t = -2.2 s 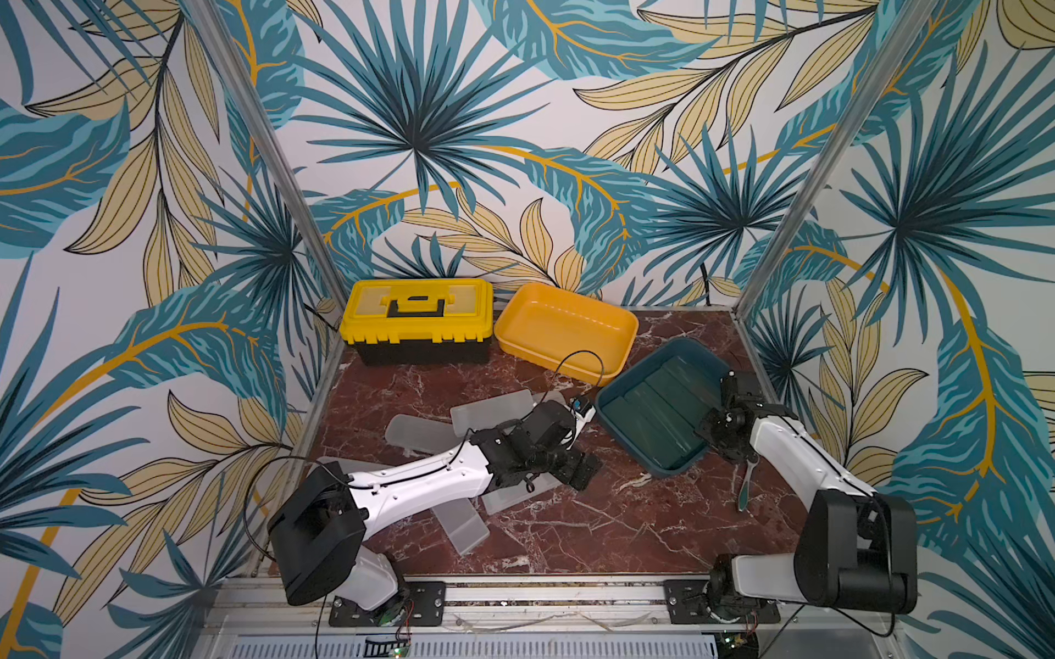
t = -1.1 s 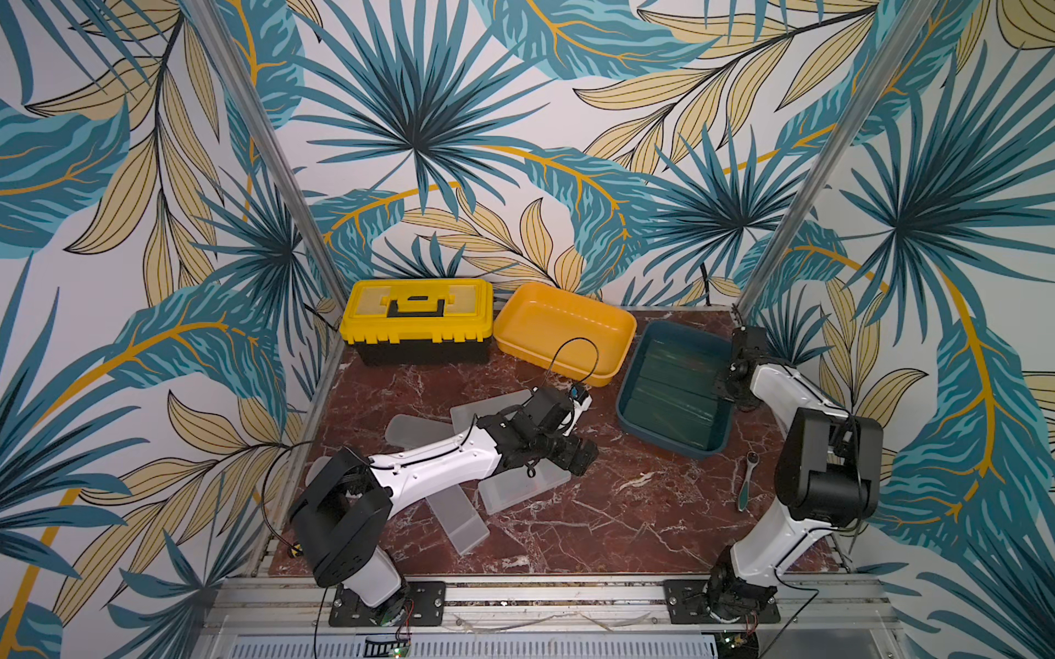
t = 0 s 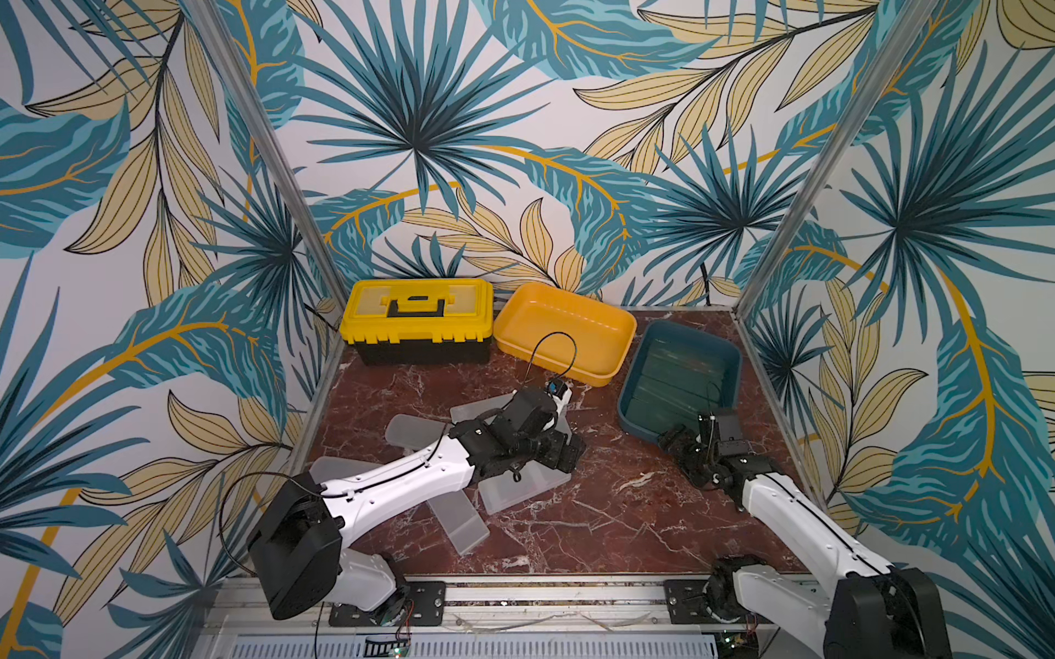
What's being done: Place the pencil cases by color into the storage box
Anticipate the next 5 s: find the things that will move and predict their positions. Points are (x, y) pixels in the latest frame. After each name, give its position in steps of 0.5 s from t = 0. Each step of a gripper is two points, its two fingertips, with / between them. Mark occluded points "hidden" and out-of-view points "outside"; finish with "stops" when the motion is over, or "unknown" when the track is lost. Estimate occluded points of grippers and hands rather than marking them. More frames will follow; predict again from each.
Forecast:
dark teal storage tray: (679, 386) (682, 382) (690, 374) (692, 371) stops
robot's left gripper: (546, 431)/(583, 447) (546, 431)/(582, 448) (546, 436)/(582, 453) (543, 437)/(579, 455) (527, 425)/(564, 439) (518, 417)/(557, 428) (515, 417)/(554, 428) (497, 407)/(538, 414) (477, 399)/(520, 403) (474, 399)/(516, 402) (469, 396)/(512, 398)
robot's right gripper: (659, 438)/(680, 461) (677, 427)/(701, 449) (710, 399)/(735, 421) (719, 378)/(744, 398) (651, 391)/(675, 406) (635, 406)/(657, 421) (687, 401)/(711, 420) (634, 363)/(661, 372) (564, 345)/(587, 339) (540, 355)/(558, 343) (530, 369)/(544, 356)

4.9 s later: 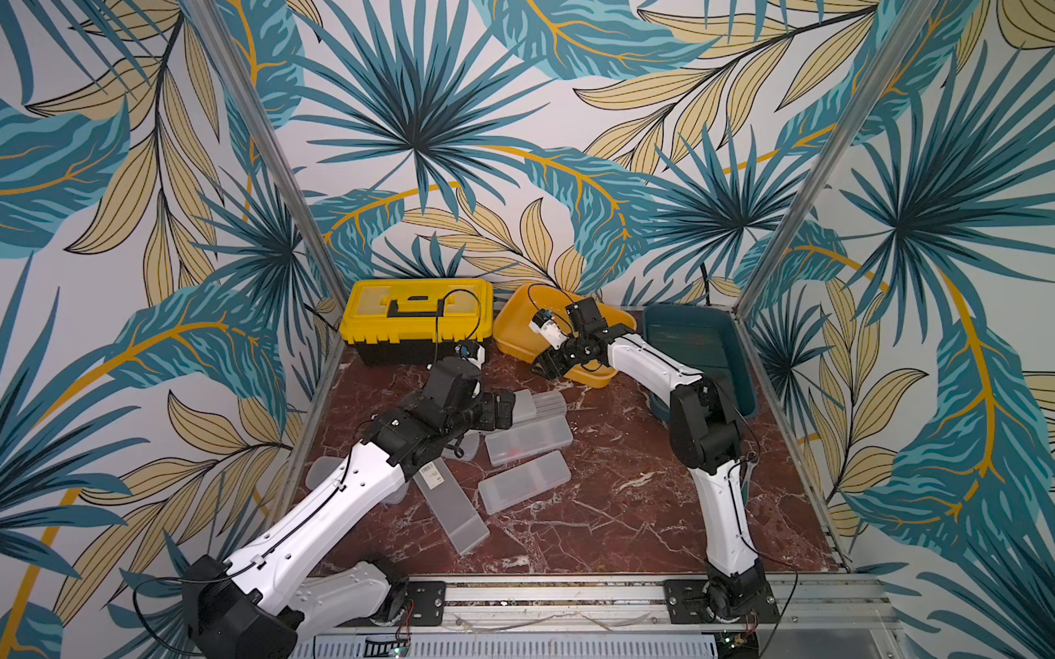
yellow storage tray: (564, 334) (564, 334) (564, 337) (564, 339) (566, 346) (565, 359) (562, 371) stops
robot's left gripper: (469, 397)/(512, 399) (469, 396)/(511, 398) (467, 394)/(509, 396) (465, 393)/(508, 395) (463, 391)/(506, 394) (462, 391)/(505, 393) (454, 388)/(497, 388) (443, 397)/(486, 392) (436, 447)/(477, 432) (435, 472)/(473, 452) (437, 475)/(476, 456)
robot's right gripper: (531, 369)/(546, 356) (529, 370)/(542, 359) (530, 368)/(540, 358) (536, 370)/(541, 365) (539, 380)/(542, 377) (542, 397)/(545, 393) (536, 413)/(539, 408) (528, 397)/(544, 376) (530, 436)/(548, 411) (525, 496)/(543, 469) (545, 510)/(564, 484)

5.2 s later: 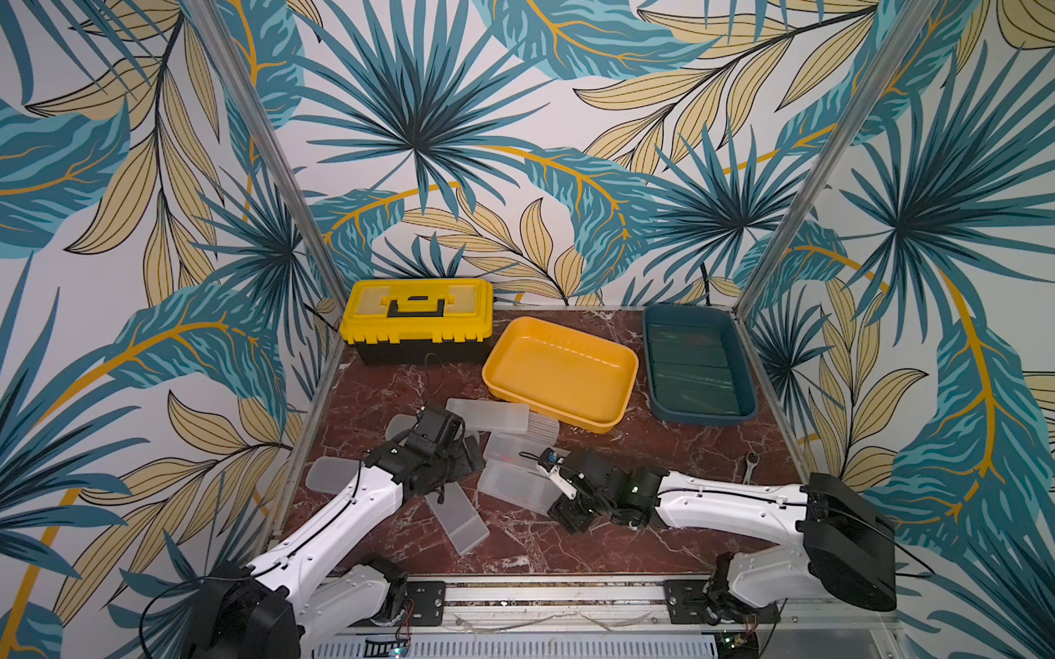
clear rectangular pencil case: (523, 489) (517, 489) (509, 490) (506, 491) (504, 489) (501, 486) (500, 479) (508, 460) (535, 419) (588, 350) (596, 358)
robot's left gripper: (440, 475)/(479, 457) (443, 467)/(482, 450) (442, 466)/(482, 450) (442, 465)/(482, 450) (434, 455)/(475, 440) (426, 421)/(468, 404) (420, 401)/(463, 387) (416, 397)/(460, 383) (416, 396)/(460, 384) (425, 398)/(468, 387) (431, 399)/(473, 388)
robot's right gripper: (550, 514)/(568, 488) (549, 517)/(567, 492) (540, 519)/(555, 493) (525, 513)/(540, 487) (516, 515)/(532, 489) (511, 508)/(529, 483) (513, 507)/(531, 483) (513, 493)/(534, 471) (537, 448)/(563, 433) (577, 367)/(605, 368) (587, 367)/(613, 373)

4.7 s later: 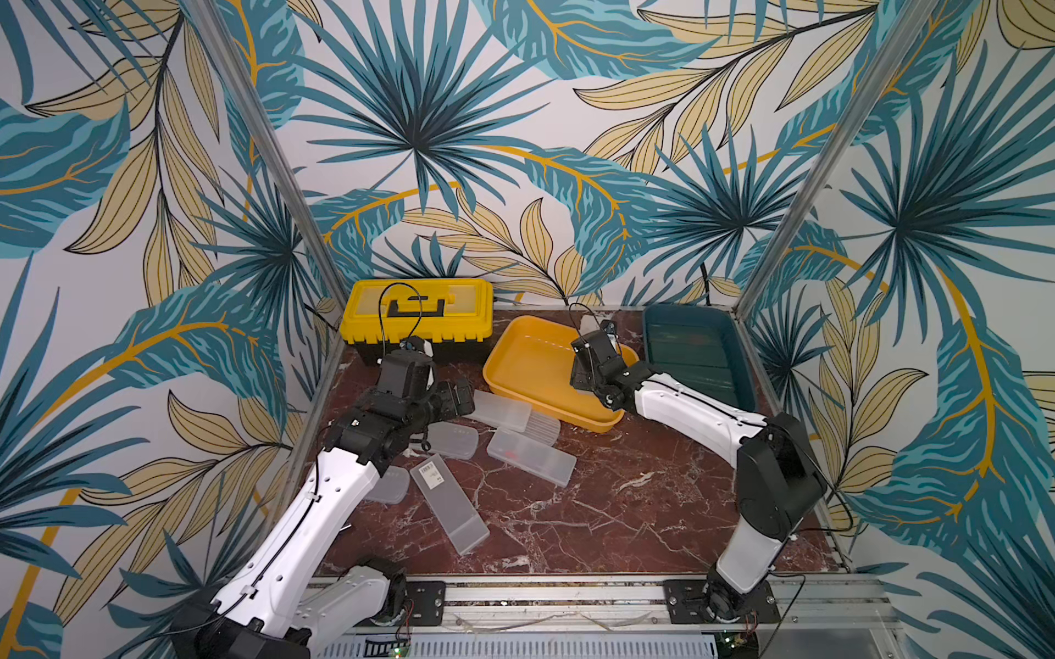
clear rectangular pencil case: (593, 349) (598, 364) (600, 375) (600, 381) stops
robot's left gripper: (428, 398)/(471, 388) (433, 399)/(474, 388) (435, 403)/(476, 393) (438, 407)/(478, 397) (443, 408)/(482, 398) (440, 408)/(480, 398) (431, 421)/(473, 411) (429, 458)/(470, 443) (425, 490)/(465, 470) (418, 508)/(456, 481) (421, 511)/(458, 482)
robot's right gripper: (579, 366)/(606, 370) (587, 371)/(612, 377) (584, 377)/(609, 385) (586, 384)/(610, 392) (579, 381)/(606, 390) (595, 358)/(630, 369) (556, 406)/(594, 398) (534, 449)/(565, 429) (534, 458)/(562, 436) stops

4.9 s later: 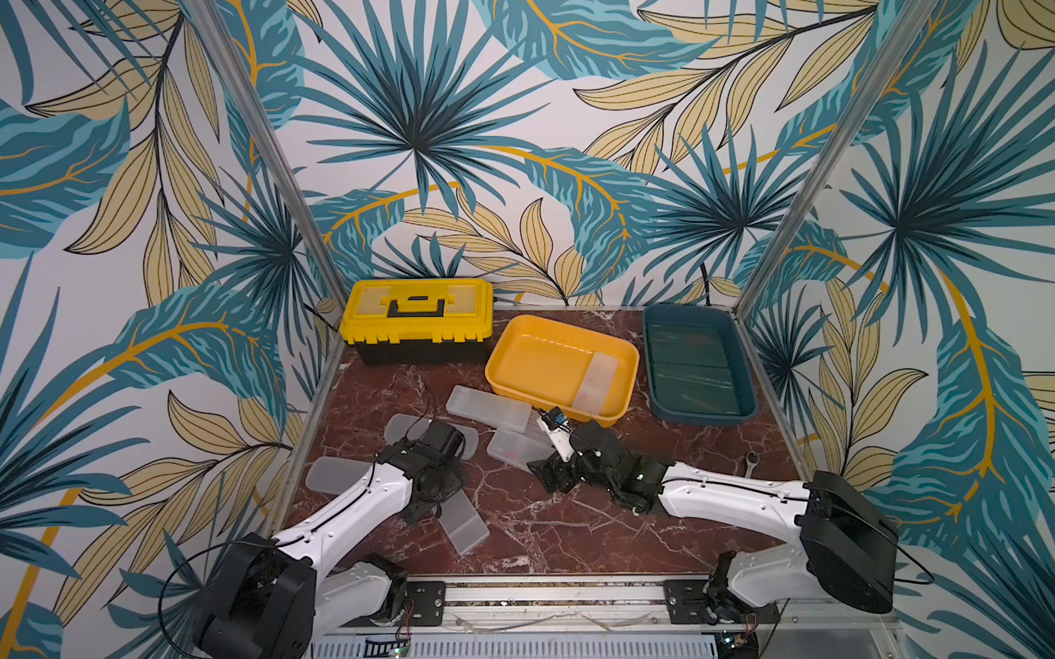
clear pencil case with label: (450, 504) (450, 504) (456, 495) (464, 480) (510, 422) (532, 377) (547, 347) (560, 353) (566, 363) (570, 370) (572, 373)
robot's left gripper: (420, 511)/(457, 482) (428, 512)/(462, 486) (436, 503)/(462, 484) (444, 471)/(472, 457) (496, 406)/(527, 404) (533, 348)/(561, 356) (546, 332)/(569, 340) (555, 342)/(578, 350) (558, 361)/(580, 369) (561, 362)/(583, 369) (567, 365)/(589, 372)
robot's right gripper: (529, 465)/(555, 440) (531, 466)/(557, 442) (531, 466)/(557, 442) (547, 440)/(578, 423) (589, 423)/(622, 419) (605, 419)/(640, 418) (606, 407)/(641, 407) stops

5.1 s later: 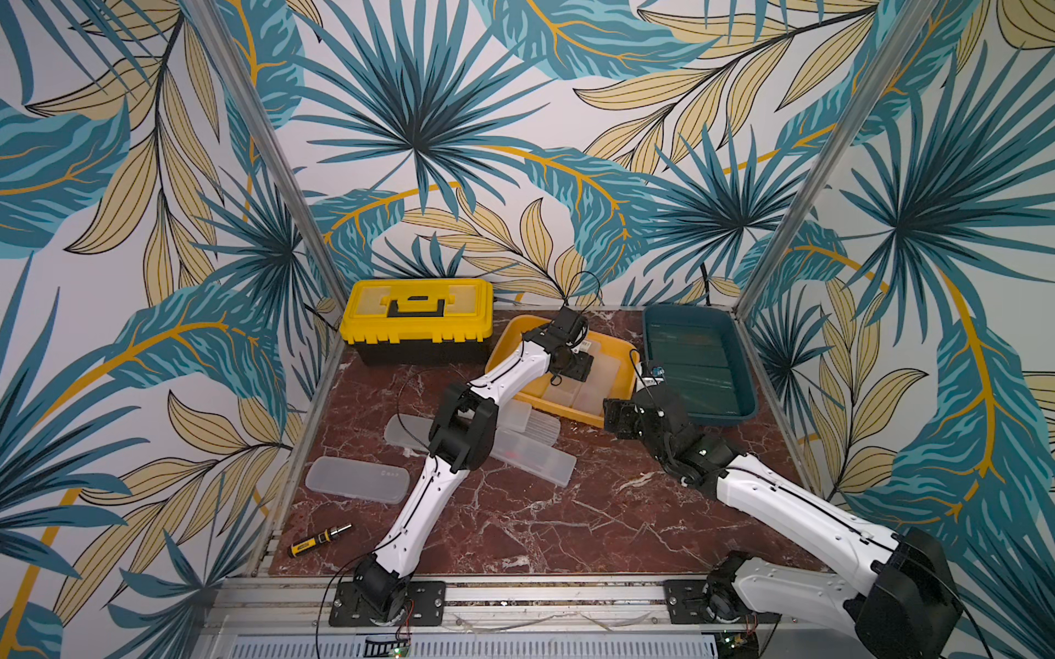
robot's left gripper: (567, 365)/(589, 372) (565, 365)/(589, 372) (568, 365)/(596, 373) (575, 369)/(602, 374) (557, 330)/(587, 334) (488, 351)/(528, 350) (400, 414)/(444, 396) (362, 477)/(394, 440) (363, 486)/(387, 445) (359, 495)/(378, 456) (359, 500)/(374, 466)
robot's right gripper: (605, 401)/(641, 401) (607, 402)/(643, 403) (607, 404)/(643, 405) (615, 398)/(650, 399) (613, 405)/(649, 402) (591, 415)/(624, 407) (556, 435)/(586, 418) (548, 451)/(575, 427) (538, 460)/(563, 431) stops

